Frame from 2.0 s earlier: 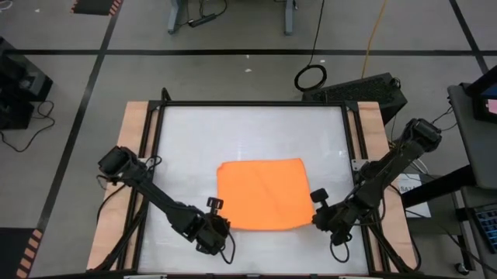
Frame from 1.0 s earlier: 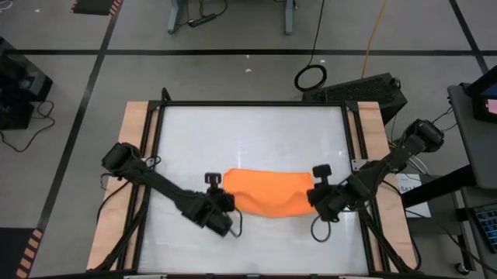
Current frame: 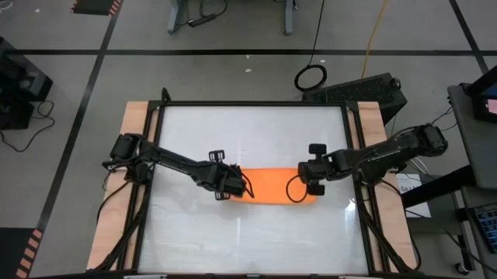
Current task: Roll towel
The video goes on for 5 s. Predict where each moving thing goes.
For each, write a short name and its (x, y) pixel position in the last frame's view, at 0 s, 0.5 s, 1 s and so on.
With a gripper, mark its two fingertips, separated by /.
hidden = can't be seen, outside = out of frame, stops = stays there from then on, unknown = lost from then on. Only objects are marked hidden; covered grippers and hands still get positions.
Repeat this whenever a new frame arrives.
orange towel: (269, 186) (268, 185) (268, 185) (268, 185) (267, 185) (267, 184) (268, 183) (268, 182) (265, 181) (261, 178) (256, 177)
robot's left gripper: (225, 170)/(225, 170) (228, 163)/(229, 168) (231, 165)/(233, 174) (241, 187)/(242, 196) (241, 180)/(240, 189) (240, 169)/(238, 177) (247, 142)/(244, 149) (250, 161)/(249, 170) (245, 166)/(245, 175) (250, 152)/(249, 159) (243, 152)/(240, 160)
robot's right gripper: (306, 169)/(306, 169) (307, 168)/(307, 167) (307, 165)/(309, 156) (298, 186)/(298, 177) (299, 194)/(298, 186) (294, 206)/(294, 199) (271, 221)/(270, 213) (283, 211)/(281, 203) (288, 210)/(286, 202) (265, 217)/(264, 209) (260, 209)/(260, 201)

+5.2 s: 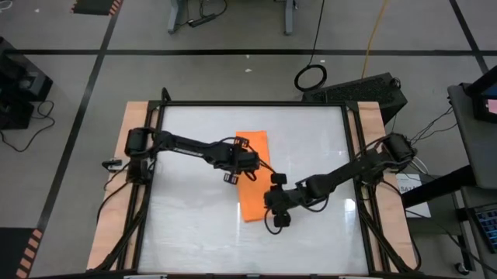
orange towel: (255, 177) (255, 177) (255, 177) (255, 177) (255, 177) (255, 178) (256, 181) (256, 188) stops
robot's left gripper: (243, 155)/(241, 163) (246, 188)/(243, 197) (248, 209)/(245, 217) (245, 216)/(243, 224) (248, 216)/(245, 224) (248, 216)/(246, 222) (245, 225)/(245, 226) (249, 241)/(249, 241) (250, 239)/(250, 239) (248, 238)/(249, 241) (251, 233)/(250, 244)
robot's right gripper: (264, 206)/(264, 197) (275, 209)/(274, 201) (279, 218)/(276, 211) (276, 220)/(273, 213) (275, 219)/(272, 211) (272, 219)/(269, 212) (274, 217)/(274, 216) (281, 228)/(280, 227) (281, 228)/(281, 228) (281, 226)/(281, 226) (279, 222)/(279, 222)

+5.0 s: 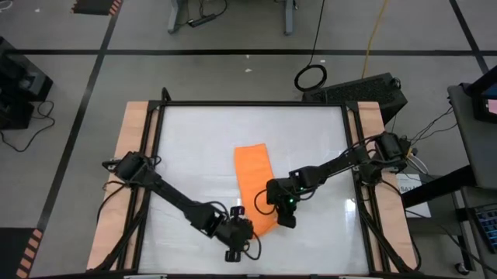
robot's left gripper: (251, 233)/(250, 244) (253, 231)/(253, 242) (252, 223)/(254, 233) (256, 232)/(256, 244) (262, 220)/(262, 231) (260, 222)/(258, 232) (259, 220)/(258, 229) (258, 224)/(258, 224) (259, 227)/(259, 227) (260, 232)/(260, 232) (259, 233)/(259, 233)
robot's right gripper: (279, 222)/(279, 222) (277, 217)/(277, 217) (282, 215)/(282, 215) (280, 212)/(280, 212) (280, 212)/(280, 212) (279, 211)/(279, 211) (279, 211)/(279, 211) (282, 207)/(282, 201) (289, 215)/(285, 206) (286, 223)/(282, 216) (283, 226)/(281, 219)

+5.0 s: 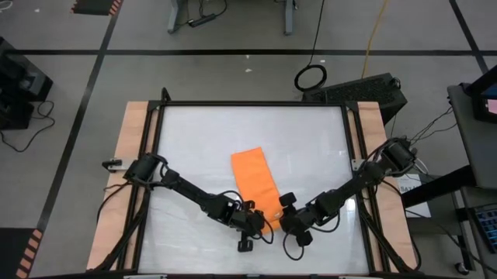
orange towel: (257, 191) (258, 193) (261, 191) (264, 190) (266, 188) (266, 187) (265, 186) stops
robot's left gripper: (259, 233)/(259, 233) (258, 236)/(258, 236) (258, 239)/(258, 239) (260, 235)/(260, 235) (261, 228)/(261, 228) (258, 231)/(259, 236) (261, 220)/(261, 229) (260, 219)/(262, 228) (258, 218)/(260, 226) (253, 213)/(255, 227) (261, 212)/(261, 226)
robot's right gripper: (283, 226)/(281, 219) (286, 226)/(285, 226) (288, 230)/(288, 230) (288, 225)/(288, 225) (290, 221)/(290, 221) (289, 220)/(290, 220) (288, 217)/(288, 216) (286, 214)/(286, 214) (285, 212)/(285, 212) (284, 209)/(284, 208) (283, 206)/(283, 206)

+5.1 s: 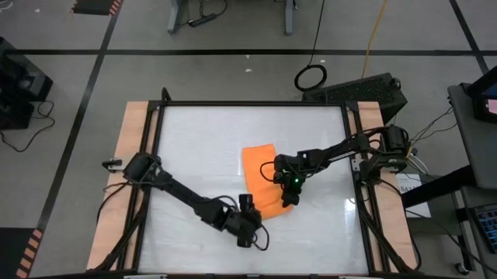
orange towel: (265, 182) (265, 182) (265, 184) (264, 184) (264, 184) (266, 187) (271, 193) stops
robot's left gripper: (261, 212)/(261, 226) (261, 215)/(260, 229) (261, 217)/(261, 223) (259, 219)/(259, 220) (259, 220)/(259, 221) (259, 220)/(258, 221) (259, 227)/(259, 227) (260, 229)/(261, 229) (260, 222)/(260, 223) stops
robot's right gripper: (283, 206)/(283, 206) (283, 206)/(283, 206) (284, 205)/(284, 201) (289, 211)/(284, 201) (287, 214)/(283, 205) (286, 214)/(283, 207) (289, 220)/(289, 220) (293, 226)/(293, 226) (293, 226)/(292, 225) (297, 229)/(295, 222) (295, 223)/(291, 212)

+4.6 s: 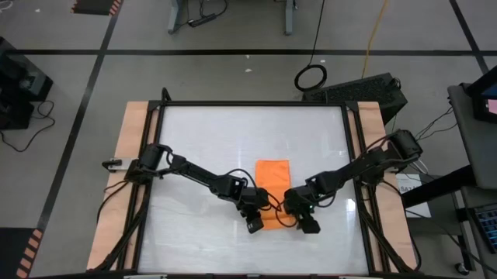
robot's left gripper: (258, 223)/(258, 223) (258, 223)/(258, 223) (258, 222)/(258, 222) (258, 222)/(258, 222) (260, 216)/(261, 223) (259, 217)/(256, 228) (262, 222)/(258, 233) (263, 213)/(261, 222) (265, 228)/(265, 229) (265, 223)/(265, 224) (261, 220)/(261, 220)
robot's right gripper: (297, 229)/(294, 220) (295, 226)/(290, 214) (291, 231)/(286, 219) (290, 229)/(287, 218) (290, 221)/(289, 220) (291, 222)/(291, 222) (291, 224)/(291, 223) (291, 224)/(291, 223) (295, 223)/(294, 219) (300, 230)/(298, 218) (296, 228)/(293, 218)

